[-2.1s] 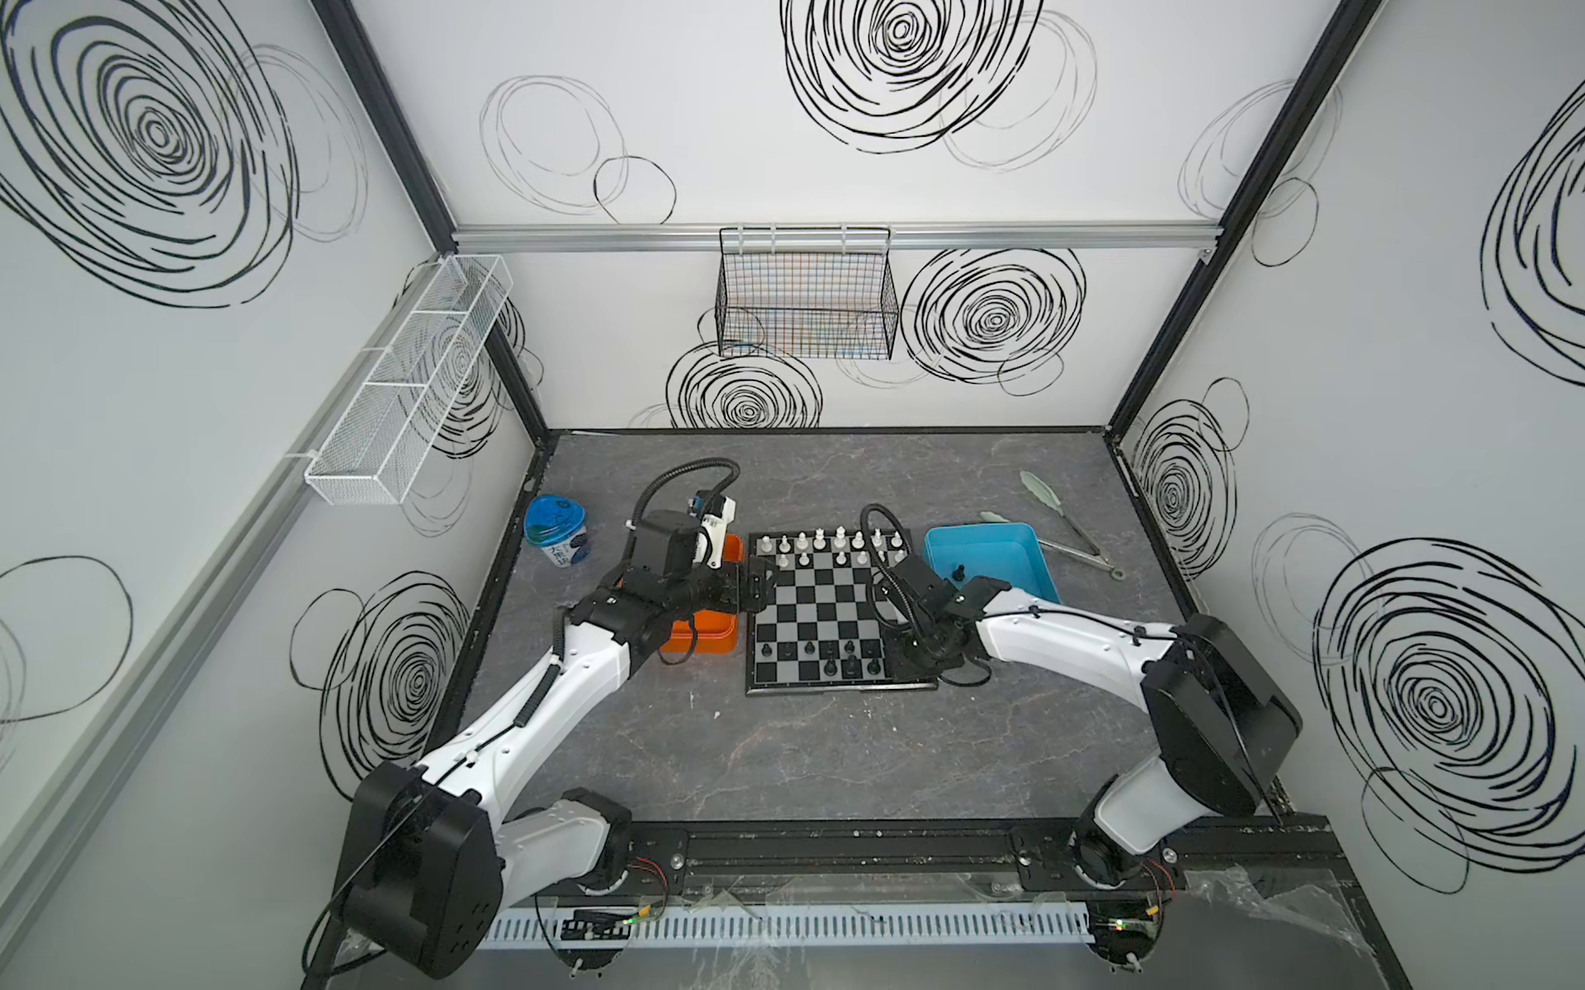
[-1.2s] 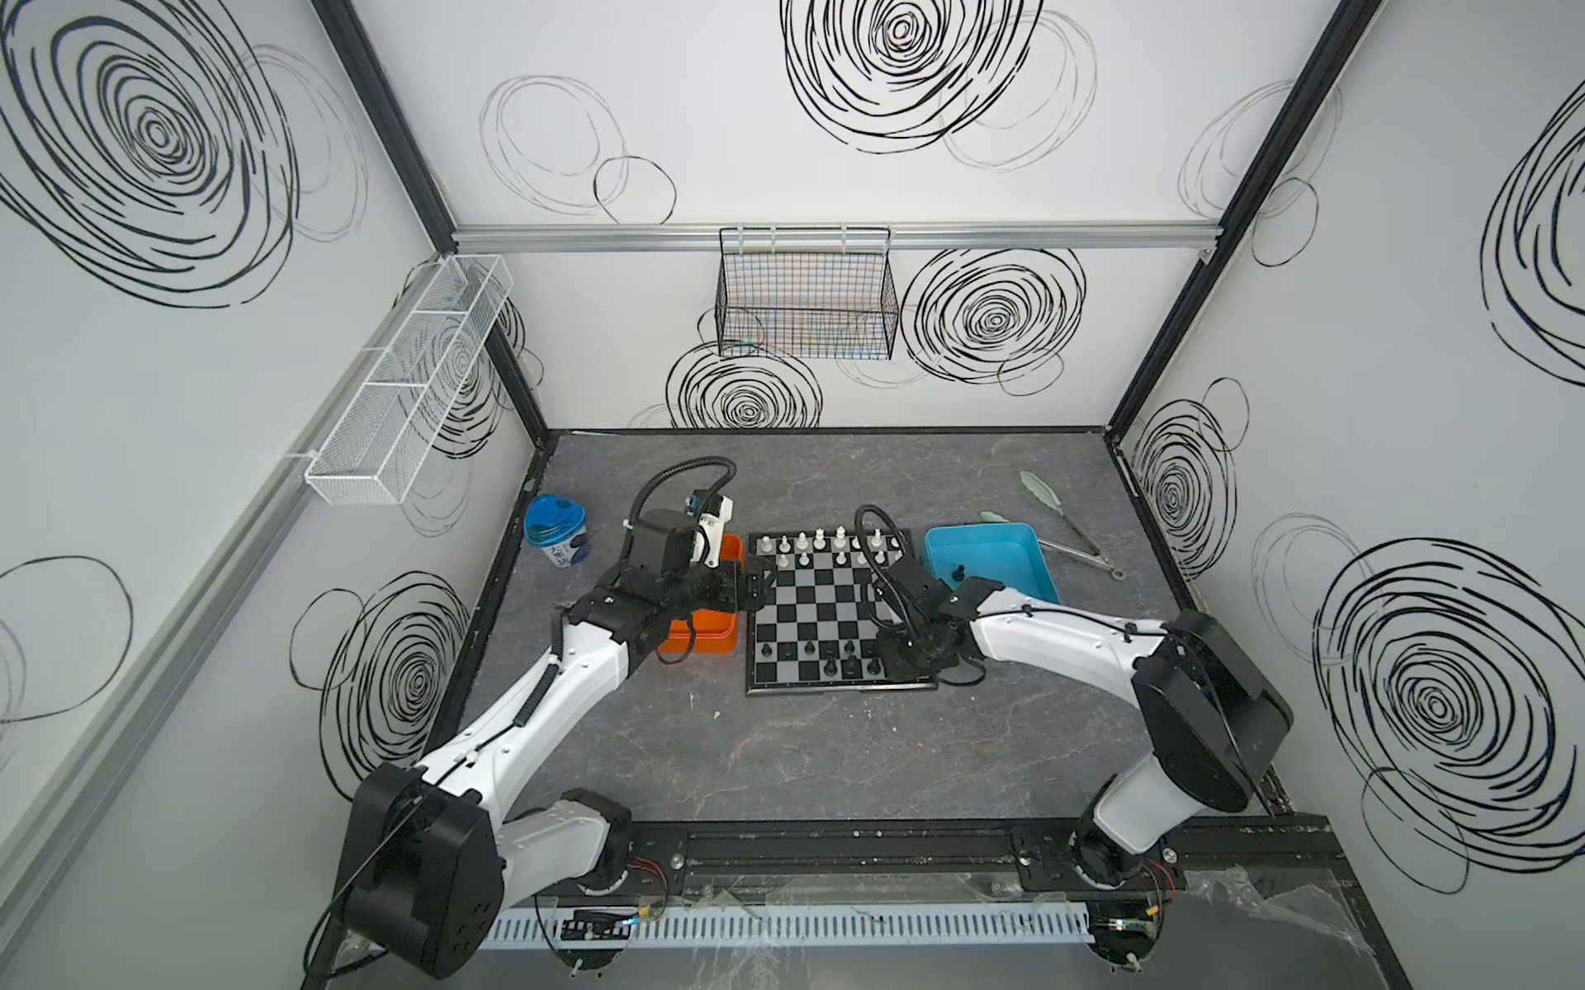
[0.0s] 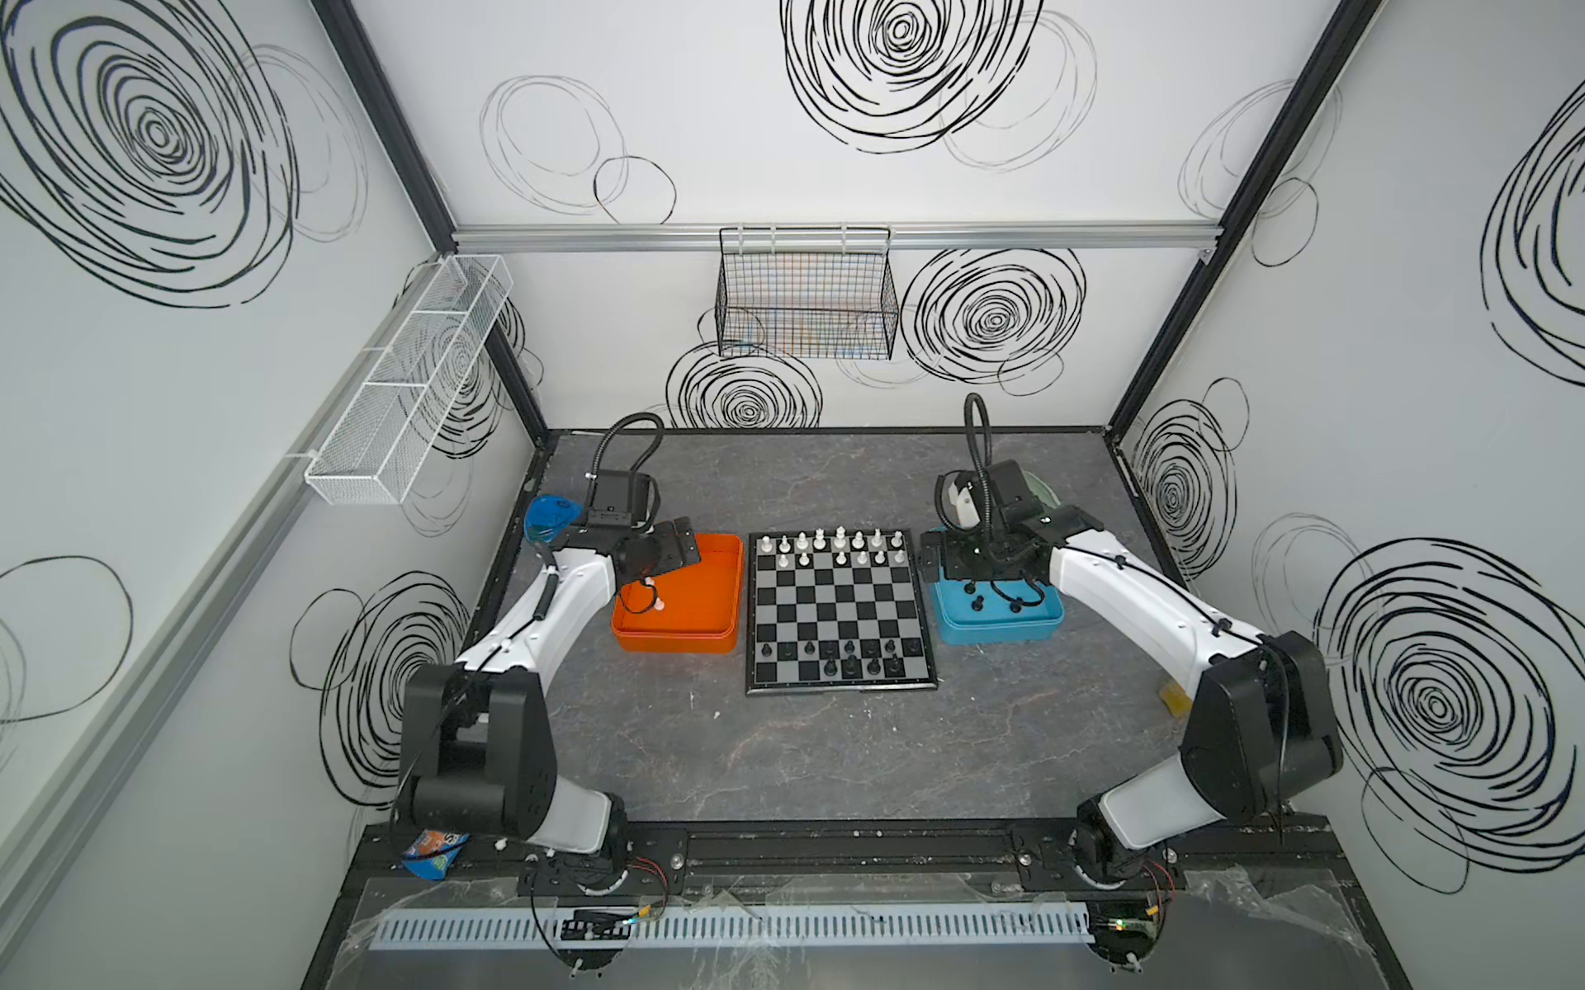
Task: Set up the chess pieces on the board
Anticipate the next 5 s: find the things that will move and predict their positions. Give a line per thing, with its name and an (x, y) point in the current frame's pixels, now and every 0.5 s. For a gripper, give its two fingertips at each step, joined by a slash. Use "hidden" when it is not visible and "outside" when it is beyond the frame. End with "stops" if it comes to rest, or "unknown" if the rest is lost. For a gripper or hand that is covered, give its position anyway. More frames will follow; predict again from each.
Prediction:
white pawn: (659, 604) (659, 604) (659, 604) (659, 604) (659, 604) (659, 604) hidden hidden hidden hidden (822, 559)
left gripper: (691, 532)/(696, 557) (671, 574)/(688, 579) (656, 596)/(678, 592) (654, 600)/(673, 596) (655, 600)/(670, 598) (656, 601)/(667, 601) (697, 582)/(707, 582) (749, 559)/(759, 559) (792, 541)/(802, 541) (804, 546)/(814, 546) (815, 552)/(825, 552)

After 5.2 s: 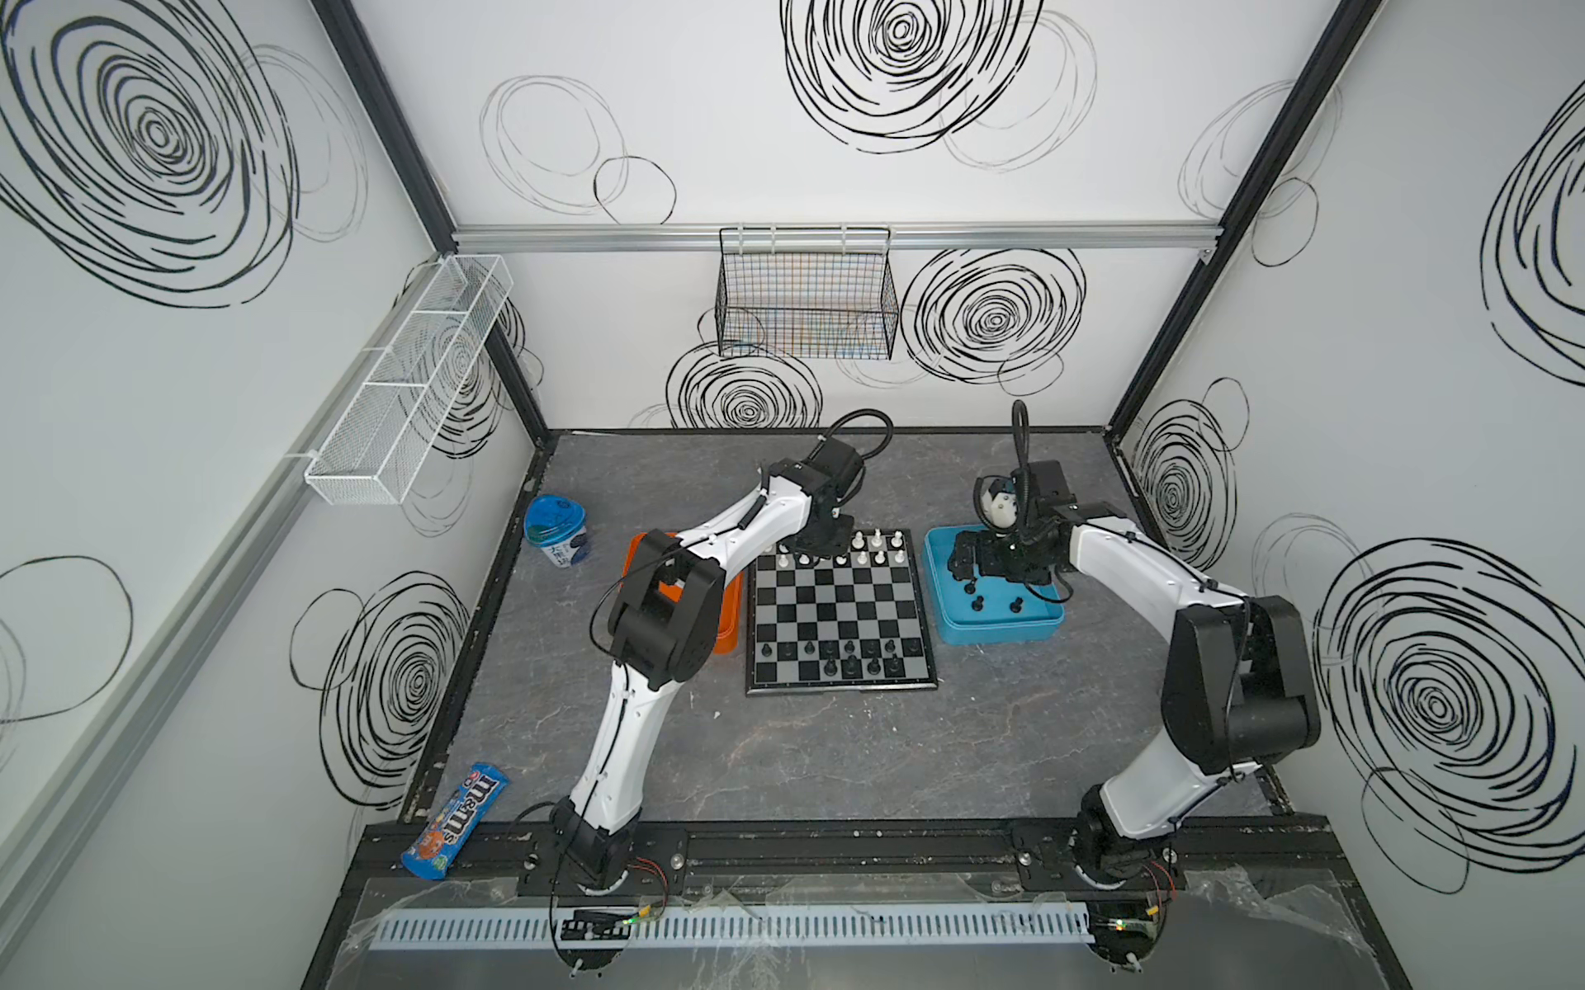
left gripper: (820, 554)/(830, 554) (820, 557)/(830, 557) (820, 557)/(830, 557) (820, 557)/(830, 557) (815, 554)/(835, 554) (812, 522)/(835, 522) (755, 528)/(778, 526) (710, 531)/(734, 528) (773, 530)/(796, 529) (820, 532)/(842, 532) (823, 535)/(845, 535)

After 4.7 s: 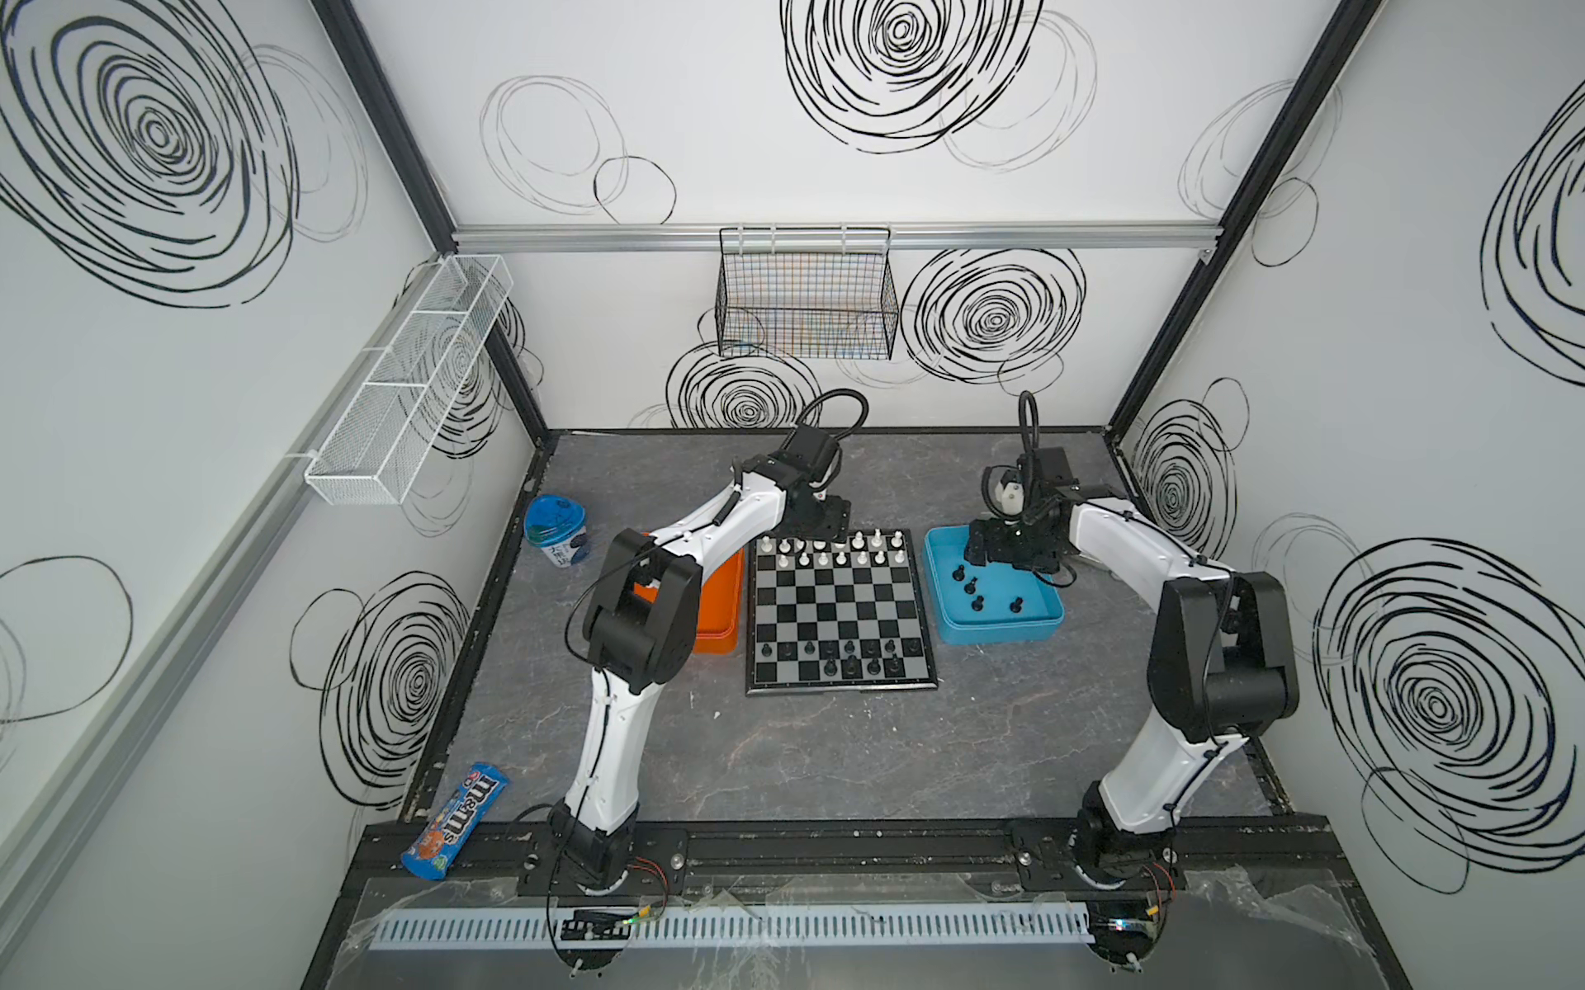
left gripper: (820, 535)/(842, 535) (824, 536)/(846, 536) (827, 539)/(848, 539) (830, 542)/(849, 542) (830, 542)/(849, 542) (828, 534)/(848, 534) (808, 519)/(831, 519) (774, 519)/(798, 519) (759, 526)/(782, 526) (754, 528)/(779, 528) (743, 531)/(768, 528)
right gripper: (971, 557)/(971, 535) (971, 557)/(971, 535) (971, 558)/(971, 536) (971, 559)/(971, 537) (971, 559)/(971, 537) (972, 560)/(972, 538) (972, 566)/(972, 544) (969, 577)/(970, 555) (966, 586)/(968, 568) (966, 588)/(968, 576) (955, 586)/(956, 576)

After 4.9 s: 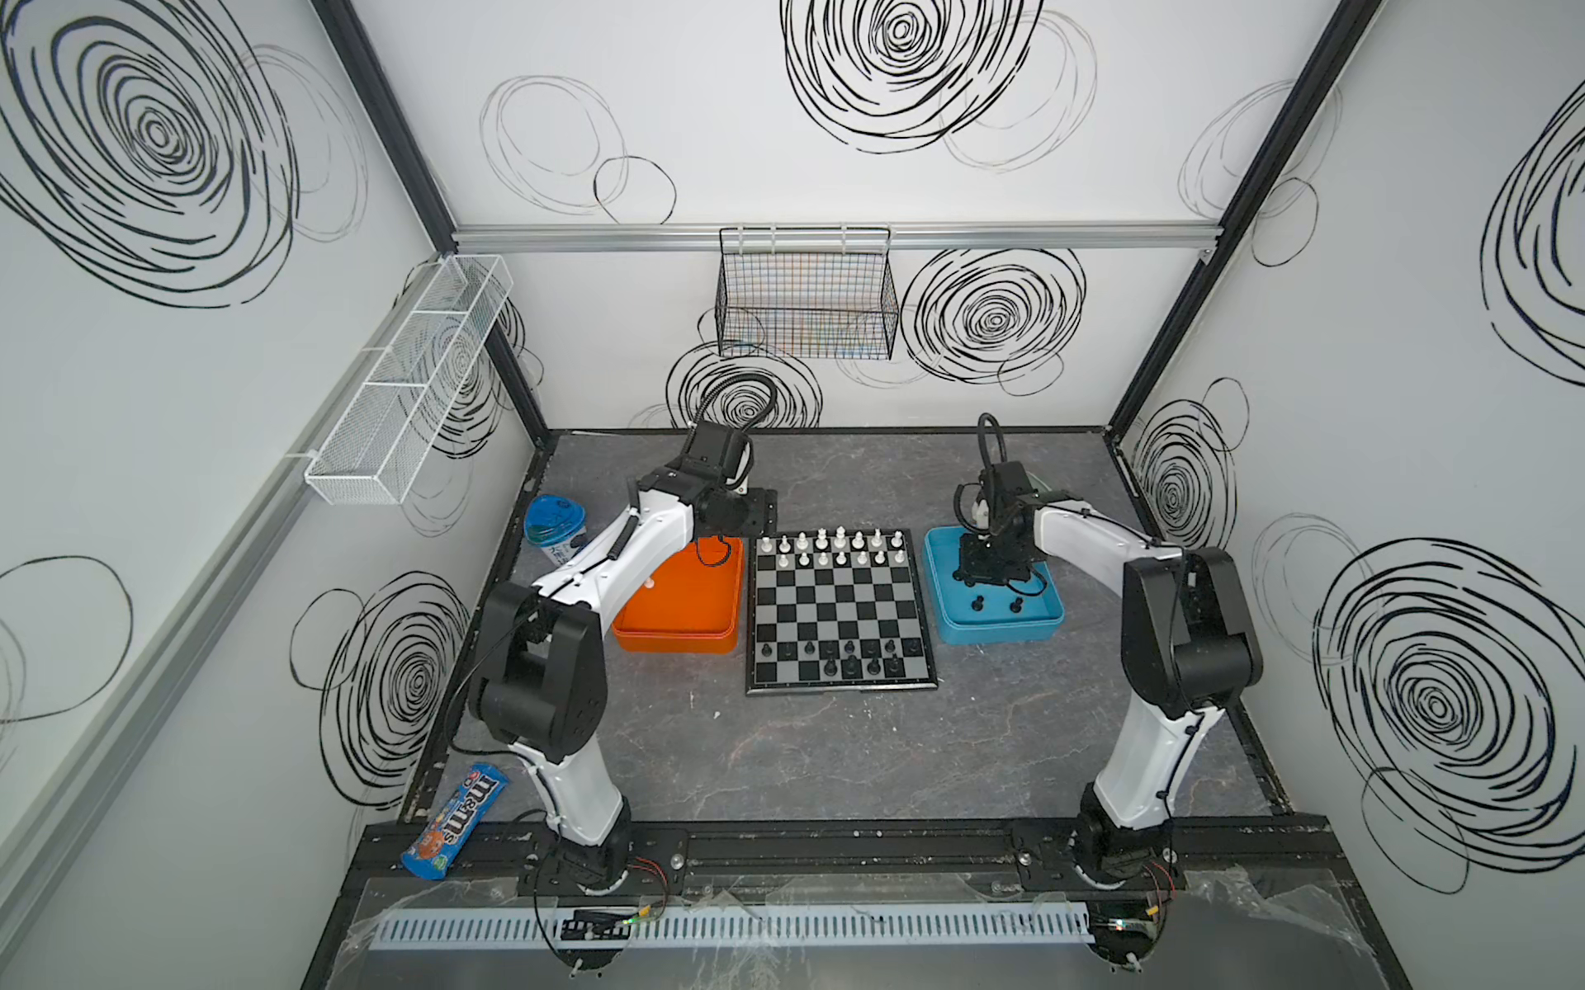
left gripper: (748, 532)/(773, 530) (723, 526)/(748, 522) (698, 520)/(723, 515) (686, 519)/(711, 514) stops
right gripper: (966, 584)/(968, 574) (909, 594)/(908, 585) (852, 605)/(849, 595) (818, 623)/(814, 613) (800, 646)/(797, 637) (791, 657)/(788, 647) stops

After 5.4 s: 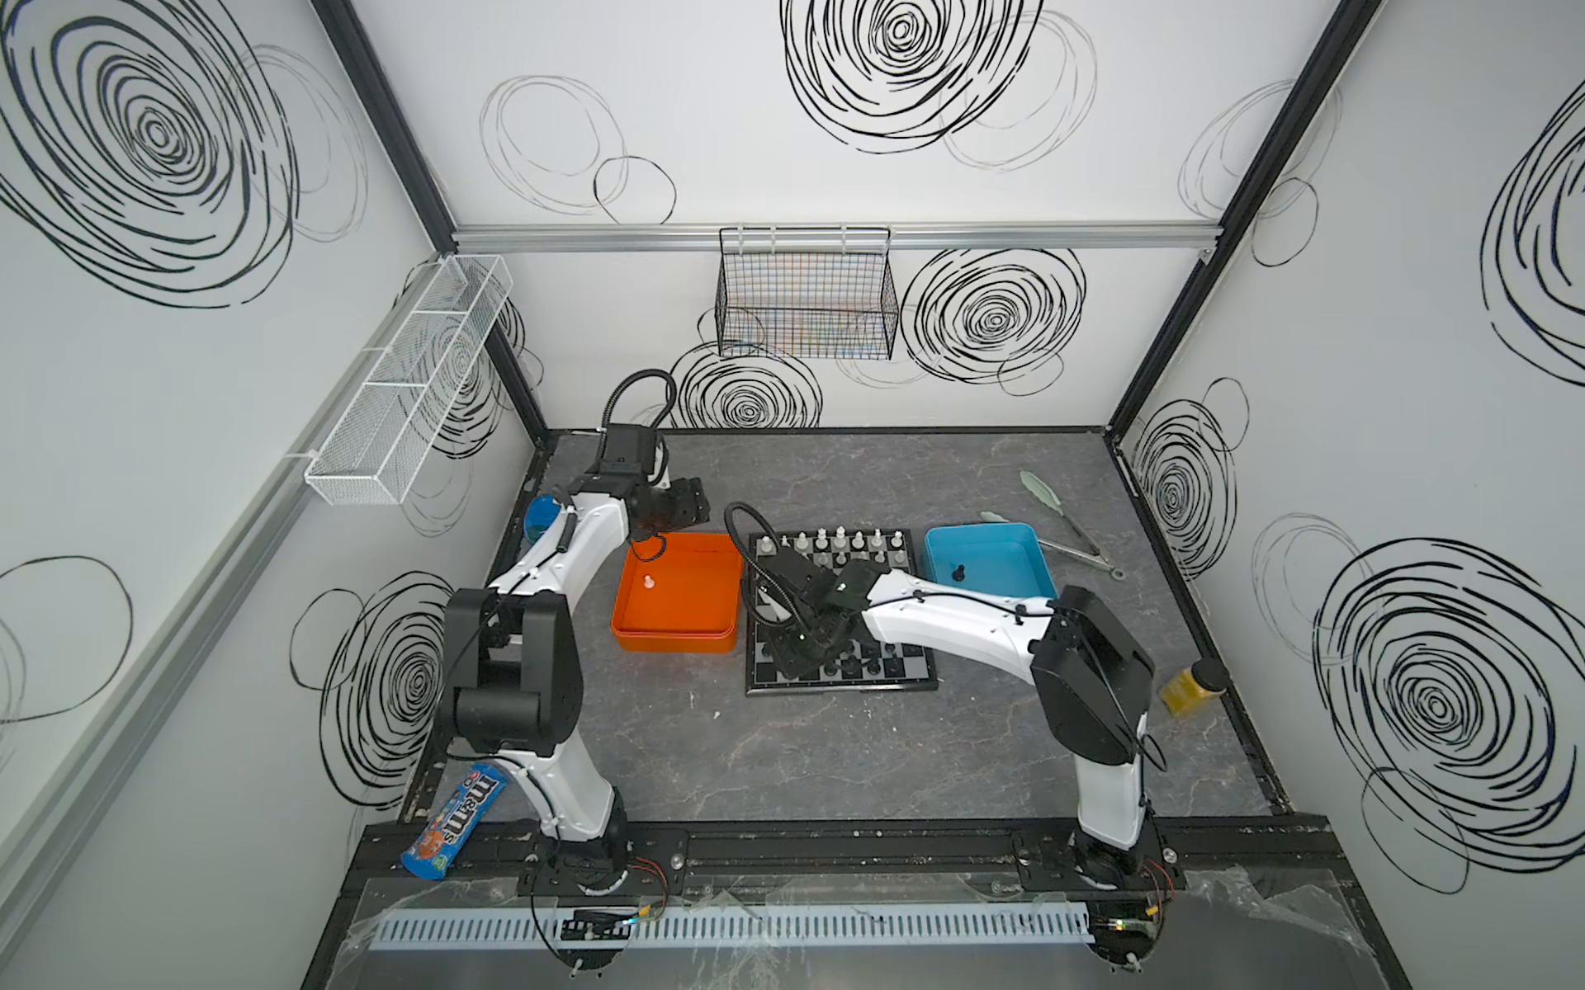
left gripper: (681, 522)/(706, 517) (681, 533)/(708, 528) (677, 543)/(702, 538) (680, 551)/(706, 546) (684, 561)/(711, 556) (680, 568)/(707, 563) (671, 573)/(698, 570) (662, 576)/(689, 573) (656, 578)/(682, 576) stops
right gripper: (785, 661)/(780, 643) (884, 566)/(883, 544) (924, 545)/(924, 523) (941, 552)/(942, 530) (954, 559)/(956, 537) stops

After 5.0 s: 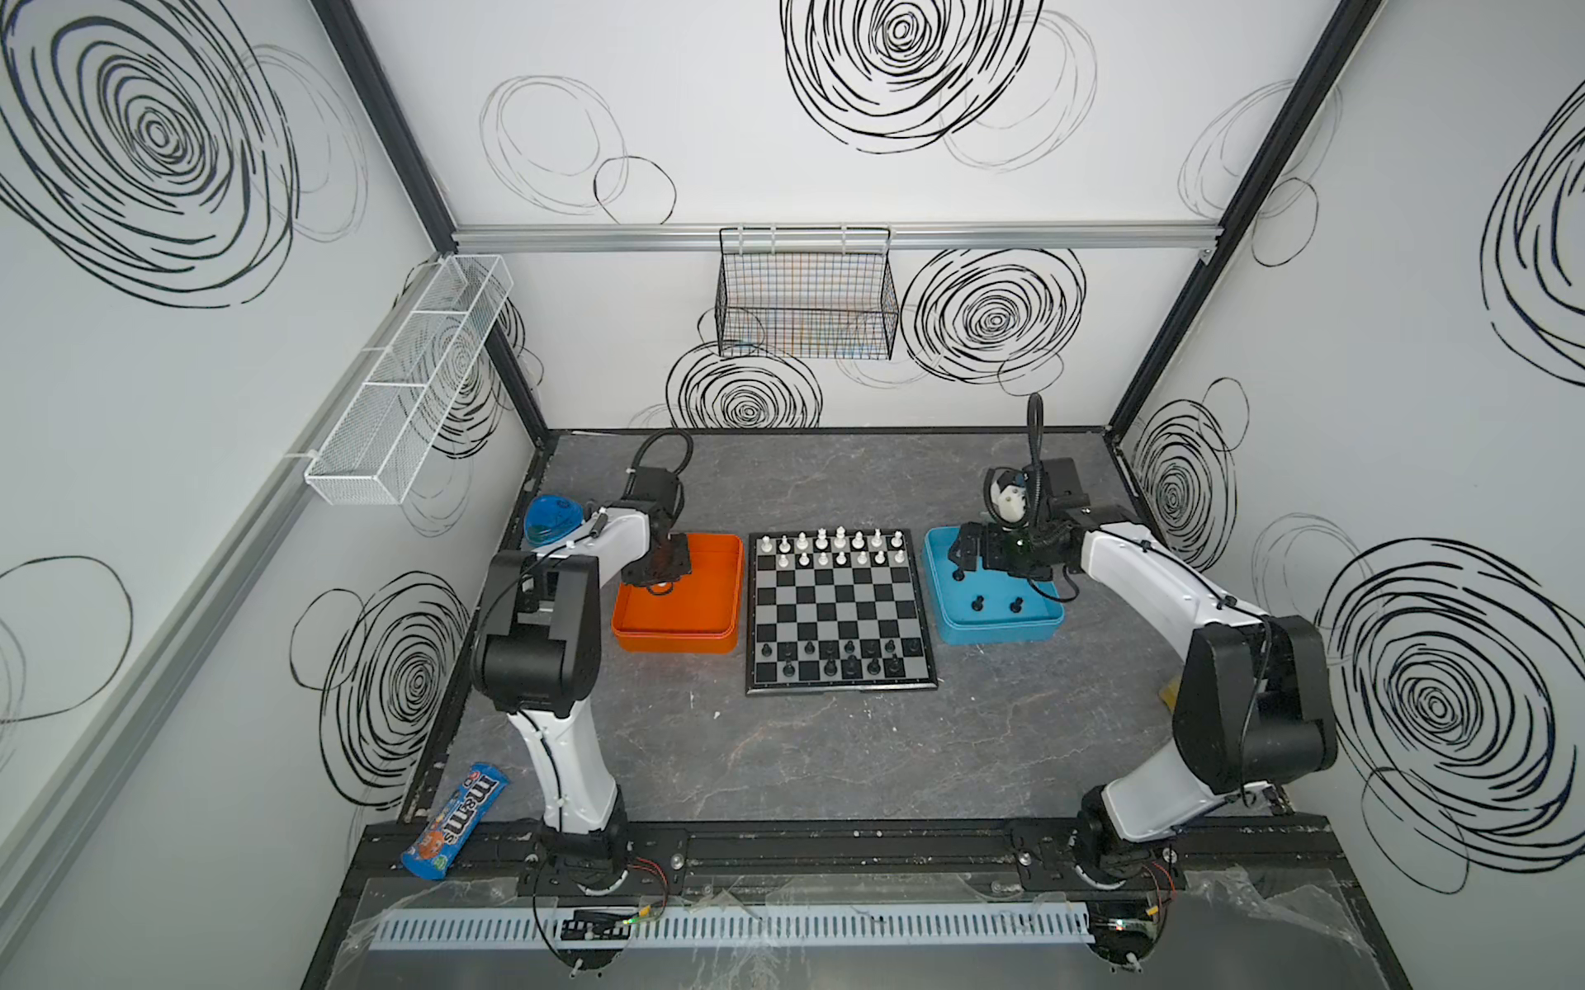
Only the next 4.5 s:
left gripper: (651, 579)/(674, 577) (651, 582)/(668, 579) (651, 582)/(661, 582) (651, 580)/(661, 580) (664, 570)/(674, 570) (730, 542)/(740, 542) (758, 550)/(768, 550) stops

